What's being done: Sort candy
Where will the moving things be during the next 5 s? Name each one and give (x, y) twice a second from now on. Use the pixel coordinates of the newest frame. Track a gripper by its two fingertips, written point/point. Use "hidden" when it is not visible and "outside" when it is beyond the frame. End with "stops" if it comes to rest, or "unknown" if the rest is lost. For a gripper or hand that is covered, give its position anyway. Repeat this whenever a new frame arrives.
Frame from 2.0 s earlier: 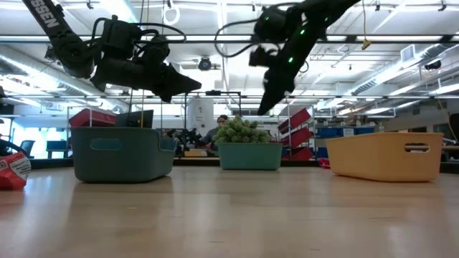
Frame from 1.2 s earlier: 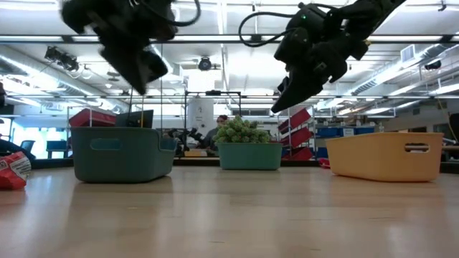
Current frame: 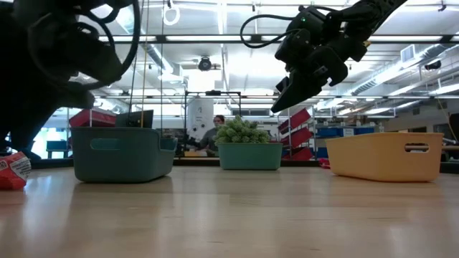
red snack bag with white label: (9, 171) (15, 174) (47, 104) (169, 82) (229, 111) (240, 139) (241, 145) stops
robot's left gripper: (16, 149)/outside (23, 171)/(8, 170) (29, 107)/(29, 107) (182, 77)/(182, 77) (226, 112)/(227, 112) (235, 137)/(235, 137) (233, 138)/(236, 138) (223, 116)/(223, 116) (167, 93)/(167, 93) (39, 60)/(35, 58) outside
robot's right gripper: (273, 109)/(273, 109) (273, 109)/(273, 109) (274, 106)/(274, 106) (288, 77)/(288, 77) (287, 76)/(287, 77) (292, 88)/(292, 88) (292, 89)/(292, 89) (292, 89)/(292, 89) (287, 78)/(287, 78) (288, 64)/(288, 64) (293, 65)/(293, 65)

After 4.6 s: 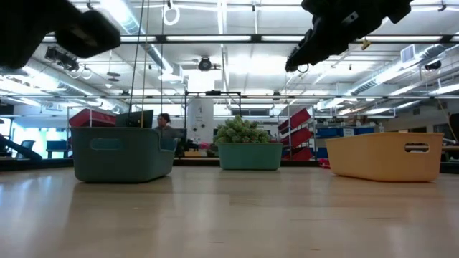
orange-red snack bag: hidden hidden hidden hidden (1, 167) (160, 82) (230, 111) (243, 138) (245, 140) stops
robot's left gripper: (19, 70)/(11, 66) outside outside outside outside (184, 81)/(184, 81) (240, 110)/(240, 110) (249, 141)/(249, 141) (251, 137)/(252, 139) (255, 122)/(257, 122) (262, 114)/(262, 114)
robot's right gripper: (289, 63)/(289, 63) (293, 65)/(293, 65) (293, 65)/(293, 65) (293, 65)/(293, 65) (293, 65)/(293, 65) (306, 61)/(306, 61) (304, 65)/(304, 65) (298, 80)/(298, 80) (297, 83)/(297, 83) (298, 83)/(298, 84) (301, 89)/(301, 89)

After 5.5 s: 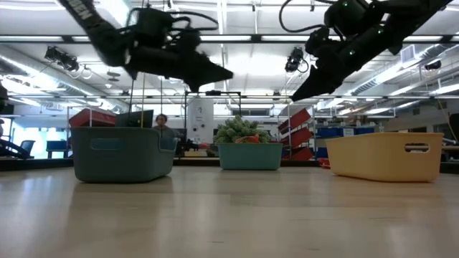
red candy packet: (332, 163) (332, 163) (333, 146) (334, 129) (343, 116) (378, 124) (382, 134) hidden hidden hidden hidden
robot's left gripper: (232, 75)/(232, 75) (212, 67)/(212, 67) (211, 73)/(211, 73) (210, 76)/(210, 75) (210, 75)/(210, 75) (210, 75)/(210, 75) (210, 76)/(210, 76) (210, 78)/(210, 77) (210, 78)/(210, 78) (210, 84)/(210, 84) (210, 84)/(209, 84)
robot's right gripper: (293, 99)/(293, 99) (327, 125)/(328, 125) (335, 159)/(341, 156) (334, 162)/(334, 162) (339, 108)/(340, 109) (374, 136)/(377, 137) (362, 142)/(369, 146) (335, 107)/(347, 113) (330, 124)/(340, 123) (346, 156)/(355, 152) (351, 166)/(357, 162)

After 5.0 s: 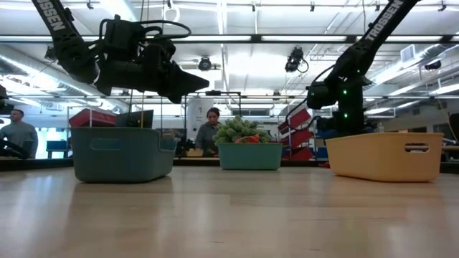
red candy packet: hidden hidden (362, 114) (381, 122) hidden hidden hidden hidden hidden hidden hidden
robot's right gripper: (351, 166)/(357, 162) (350, 154)/(350, 154) (360, 106)/(360, 106) (380, 109)/(380, 109) (367, 122)/(376, 127) outside outside outside outside (378, 120)/(379, 121) (365, 134)/(371, 142)

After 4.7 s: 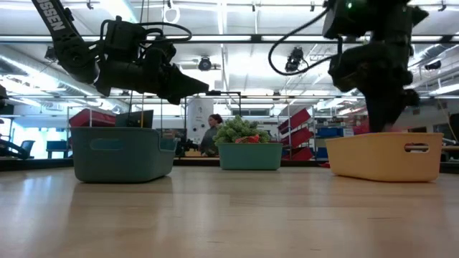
red candy packet: hidden hidden hidden hidden hidden hidden hidden hidden hidden (387, 134) (393, 148)
robot's left gripper: (209, 88)/(209, 87) (209, 88)/(209, 88) (209, 89)/(209, 89) (209, 92)/(209, 92) (209, 93)/(209, 93) (208, 94)/(208, 94) (207, 98)/(207, 98) (208, 96)/(208, 96) (208, 95)/(208, 95) stops
robot's right gripper: (376, 133)/(380, 136) (387, 104)/(389, 118) outside outside outside outside outside outside (432, 105)/(432, 106) (363, 137)/(366, 138) (347, 109)/(354, 119)

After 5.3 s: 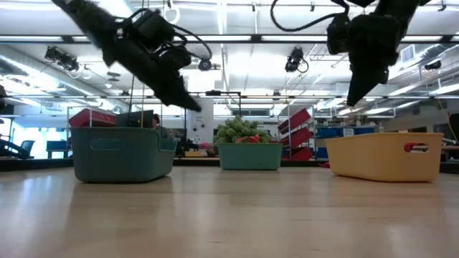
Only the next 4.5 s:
red candy packet: hidden hidden hidden hidden hidden hidden (213, 86) (236, 69) (241, 71) (245, 72)
robot's left gripper: (199, 112)/(199, 112) (143, 138)/(143, 138) (129, 145)/(128, 145) (130, 158)/(130, 159) (128, 167)/(127, 168) (156, 137)/(156, 137) (227, 76)/(227, 76) (240, 79)/(240, 79) (247, 77)/(247, 77) (249, 74)/(251, 74)
robot's right gripper: (350, 103)/(350, 104) (338, 98)/(338, 100) (327, 90)/(327, 92) (326, 89)/(326, 91) (325, 88)/(325, 91) (342, 95)/(342, 96) (299, 59)/(300, 65) (254, 47)/(259, 57) (251, 56)/(256, 63) (253, 59)/(253, 59)

